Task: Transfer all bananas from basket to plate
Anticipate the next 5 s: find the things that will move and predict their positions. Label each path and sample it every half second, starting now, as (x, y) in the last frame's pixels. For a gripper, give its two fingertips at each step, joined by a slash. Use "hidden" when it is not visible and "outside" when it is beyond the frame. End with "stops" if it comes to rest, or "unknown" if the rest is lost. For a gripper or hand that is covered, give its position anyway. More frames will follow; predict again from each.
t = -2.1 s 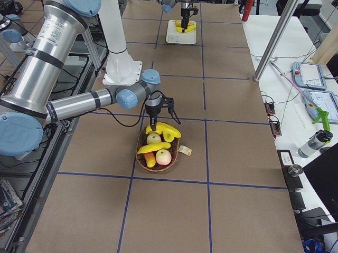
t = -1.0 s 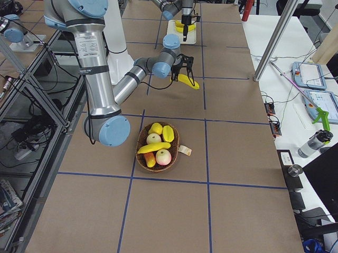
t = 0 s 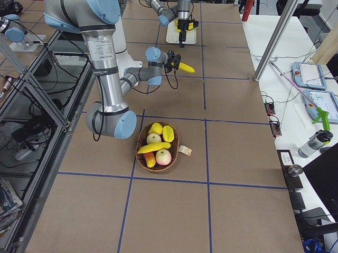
curved yellow banana: (183, 67) (182, 65) (181, 64) (180, 62) (179, 62) (180, 61) (183, 59) (186, 56) (188, 53) (184, 43) (183, 36)
robot's left gripper: (180, 49)/(182, 49) (181, 57)/(184, 57) (180, 61)/(183, 61) (180, 64)/(183, 64) (181, 64)/(182, 65) (180, 65)/(182, 65) (180, 65)/(182, 65) (182, 63)/(183, 64) (191, 57)/(193, 57) (188, 45)/(189, 47) (181, 36)/(181, 38)
robot's right gripper: (175, 61)/(173, 67) (172, 57)/(171, 63) (171, 56)/(170, 62) (171, 55)/(170, 61) (171, 56)/(170, 61) (171, 55)/(170, 60) (171, 52)/(169, 63) (172, 53)/(169, 65) (175, 58)/(171, 70) (178, 72)/(173, 83) (175, 80)/(173, 90)

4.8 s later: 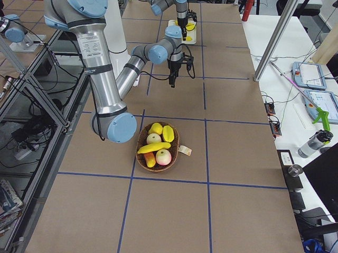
curved yellow banana: (182, 37) (184, 33) (185, 30) stops
robot's left gripper: (183, 39)/(184, 41) (182, 33)/(183, 35) (187, 31)/(189, 33) (188, 30)/(190, 32) (190, 30)/(192, 31) (189, 28)/(194, 31) (188, 22)/(193, 26) (186, 15)/(187, 20) (182, 20)/(181, 25) (180, 25)/(179, 29) (180, 25)/(179, 30)
robot's right gripper: (176, 77)/(173, 87) (174, 85)/(172, 95) (173, 86)/(172, 97) (174, 86)/(172, 96) (174, 85)/(172, 95) (173, 84)/(172, 94) (174, 84)/(172, 94) (171, 91)/(171, 103) (162, 103)/(162, 115) (158, 121)/(159, 134) (156, 135)/(157, 150)

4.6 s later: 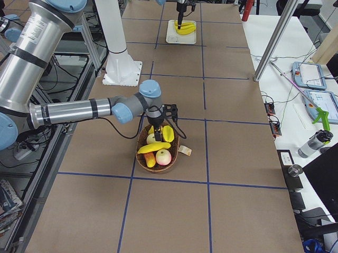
long yellow banana: (154, 148) (154, 148) (154, 148) (156, 144) (159, 140) (161, 136) (174, 124) (179, 107) (182, 88) (185, 69) (180, 62)
robot's left gripper: (180, 25)/(179, 30) (180, 25)/(179, 30) (180, 25)/(179, 30) (180, 26)/(179, 30) (180, 26)/(179, 30) (179, 26)/(178, 31) (178, 28)/(177, 32) (176, 33)/(175, 37) (174, 41)/(172, 45) (177, 48)/(178, 49) (180, 52)/(185, 52)
robot's right gripper: (159, 126)/(160, 141) (154, 137)/(155, 152) (148, 140)/(150, 154) (147, 145)/(149, 154) (148, 145)/(149, 152) (154, 135)/(155, 142) (165, 125)/(165, 132) (177, 105)/(177, 111) (180, 84)/(180, 90) (176, 67)/(175, 73) (170, 59)/(169, 64)

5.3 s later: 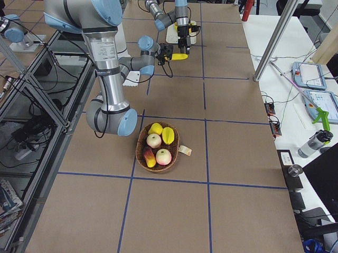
long yellow banana: (176, 57) (176, 56) (176, 55) (175, 55) (176, 55) (176, 55) (176, 55) (177, 54) (180, 52) (183, 48) (184, 40)
robot's left gripper: (182, 55)/(187, 55) (182, 57)/(187, 57) (181, 59)/(186, 59) (181, 59)/(185, 59) (182, 60)/(184, 60) (182, 60)/(184, 60) (182, 60)/(184, 60) (182, 59)/(184, 59) (186, 57)/(188, 58) (187, 50)/(189, 51) (189, 33)/(191, 36)
robot's right gripper: (167, 55)/(166, 61) (166, 54)/(165, 60) (166, 53)/(166, 59) (166, 53)/(166, 59) (167, 54)/(166, 59) (167, 54)/(166, 59) (167, 54)/(167, 59) (169, 49)/(168, 61) (170, 50)/(168, 63) (175, 61)/(171, 73) (178, 71)/(175, 82)

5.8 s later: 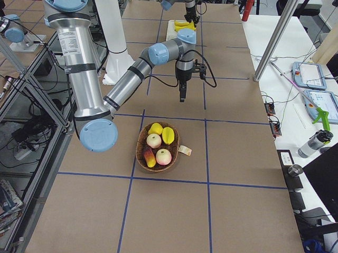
robot's left gripper: (191, 27)/(195, 28) (195, 29)/(198, 30) (195, 28)/(198, 29) (192, 28)/(198, 28) (187, 26)/(194, 28) (188, 20)/(192, 24) (189, 6)/(189, 11) outside/(185, 1) outside stops
robot's right gripper: (181, 90)/(182, 101) (181, 95)/(182, 107) (181, 95)/(182, 107) (181, 95)/(182, 107) (181, 96)/(182, 108) (178, 106)/(180, 119) (168, 127)/(171, 142) (159, 146)/(163, 163) (153, 163)/(154, 182) stops

